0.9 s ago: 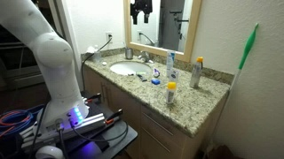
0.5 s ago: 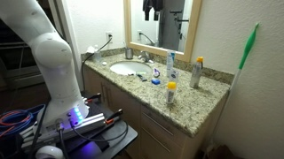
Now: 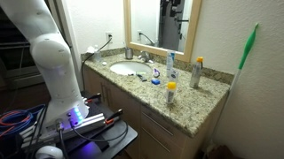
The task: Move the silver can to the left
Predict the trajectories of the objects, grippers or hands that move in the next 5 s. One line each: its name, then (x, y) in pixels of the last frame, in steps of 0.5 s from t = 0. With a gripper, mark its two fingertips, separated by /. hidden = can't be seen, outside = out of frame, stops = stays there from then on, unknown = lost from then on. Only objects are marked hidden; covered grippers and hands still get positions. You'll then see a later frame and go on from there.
silver can with orange cap: (197, 73) (197, 73) (197, 73) (197, 73) (197, 73) (197, 73) (197, 73) (197, 73) (197, 72) (196, 51) (193, 44)
gripper: (173, 17)/(164, 16) (178, 38)/(176, 35) (187, 42)/(187, 38) (194, 55)/(197, 51) (196, 59)/(200, 55) (197, 68)/(202, 64) (196, 68)/(201, 64) (195, 68)/(200, 64) (196, 68)/(199, 66) (197, 45)/(199, 42) (194, 41)/(195, 38)

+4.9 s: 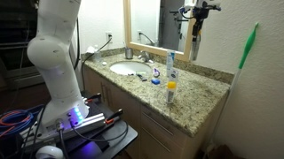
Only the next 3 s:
silver can with orange cap: (196, 45) (177, 32) (170, 36) (164, 45) (159, 53) (159, 56) (159, 57)
gripper: (195, 42)/(196, 39) (175, 29)/(175, 26) (170, 33)/(170, 30) (161, 45)/(160, 43) (160, 48)/(159, 45) (158, 54)/(157, 52) (160, 54)/(158, 51)

